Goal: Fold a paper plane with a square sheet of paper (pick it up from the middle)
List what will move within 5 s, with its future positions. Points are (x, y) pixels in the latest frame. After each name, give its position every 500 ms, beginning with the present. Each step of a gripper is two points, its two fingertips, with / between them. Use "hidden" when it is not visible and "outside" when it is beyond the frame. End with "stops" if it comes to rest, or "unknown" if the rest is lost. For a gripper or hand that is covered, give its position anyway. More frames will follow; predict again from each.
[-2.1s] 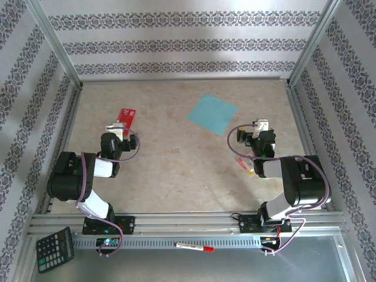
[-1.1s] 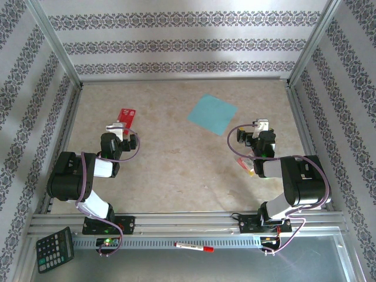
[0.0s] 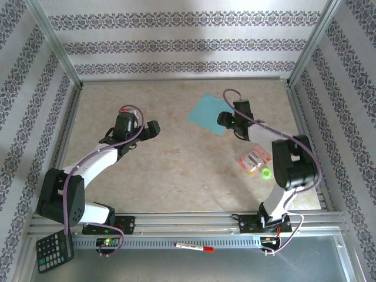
light blue paper sheet: (213, 114) (212, 114) (197, 133) (186, 149) (182, 154) (182, 155) (182, 155) (182, 154) (189, 153) (193, 157) (190, 161)
robot's left gripper: (139, 132)/(156, 126) (145, 136)/(162, 131) (143, 139)/(161, 134) (146, 149)/(165, 146) (168, 152)/(188, 155) (172, 151)/(191, 156) (173, 152)/(192, 157) (176, 152)/(191, 157) (185, 155)/(189, 156) (190, 155)/(192, 154) (186, 162)/(189, 161)
robot's right gripper: (222, 119)/(232, 123) (211, 114)/(218, 117) (202, 133)/(207, 136) (186, 150)/(194, 154) (228, 131)/(244, 138) (227, 137)/(243, 144) (225, 140)/(241, 146) (225, 142)/(241, 148) (226, 142)/(242, 148) (215, 145)/(229, 148) (199, 153)/(207, 155)

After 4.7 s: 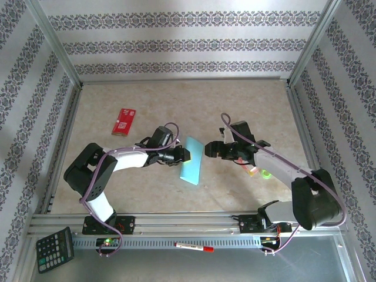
robot's left gripper: (189, 160)/(191, 159) (184, 162)/(187, 161) (181, 163)/(185, 162) (179, 163)/(186, 162) (176, 163)/(183, 162) stops
robot's right gripper: (206, 151)/(217, 153) (196, 153)/(203, 155) (191, 152)/(197, 154) (191, 152)/(195, 154) (190, 152)/(195, 154) (190, 147)/(196, 149) (195, 148)/(202, 150) (200, 148)/(207, 151) (203, 149)/(210, 151) stops

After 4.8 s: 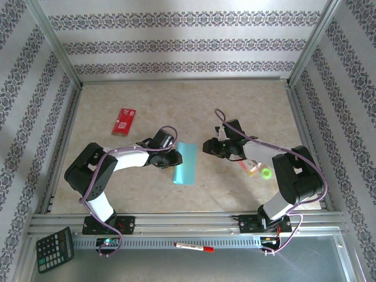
robot's right gripper: (203, 150)/(209, 152) (203, 150)/(209, 152) (204, 150)/(208, 152) (203, 150)/(208, 152) (203, 150)/(208, 152) (203, 150)/(208, 152) (201, 152)/(206, 154) (193, 160)/(193, 160) (189, 161)/(189, 161) stops

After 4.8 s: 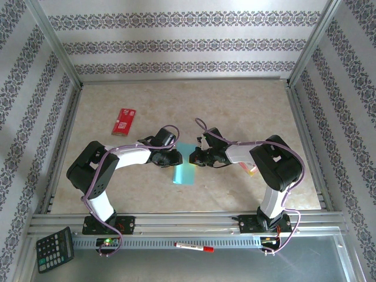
robot's left gripper: (176, 164)/(180, 163) (176, 163)/(184, 162) (177, 159)/(181, 158) (178, 166)/(180, 166) (178, 166)/(180, 166) (174, 173)/(176, 173) (173, 178)/(174, 178) (173, 180)/(175, 179) (171, 177)/(173, 177) (182, 157)/(183, 157) (178, 154)/(180, 153)

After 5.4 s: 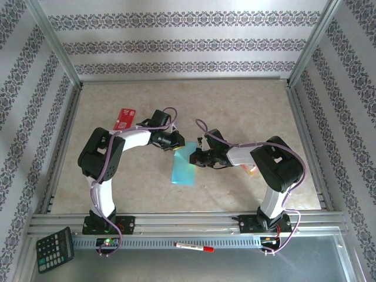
robot's left gripper: (183, 146)/(184, 145) (177, 145)/(180, 144) (179, 152)/(182, 151) (177, 152)/(180, 151) (176, 161)/(179, 160) (178, 166)/(181, 165) (173, 171)/(177, 170) (177, 174)/(178, 174) stops

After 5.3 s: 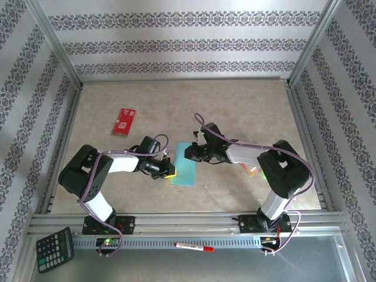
robot's left gripper: (175, 175)/(175, 175) (175, 175)/(175, 175) (175, 176)/(175, 176) (175, 176)/(175, 176) (175, 176)/(175, 176) (175, 176)/(175, 176) (175, 176)/(175, 176) (173, 175)/(174, 175) (174, 161)/(174, 161) (176, 162)/(176, 162) (173, 171)/(173, 171)
robot's right gripper: (185, 156)/(185, 157) (172, 162)/(172, 162) (172, 158)/(172, 158) (174, 148)/(174, 148) (175, 144)/(175, 144) (185, 129)/(185, 129) (175, 147)/(175, 147) (176, 150)/(176, 150) stops

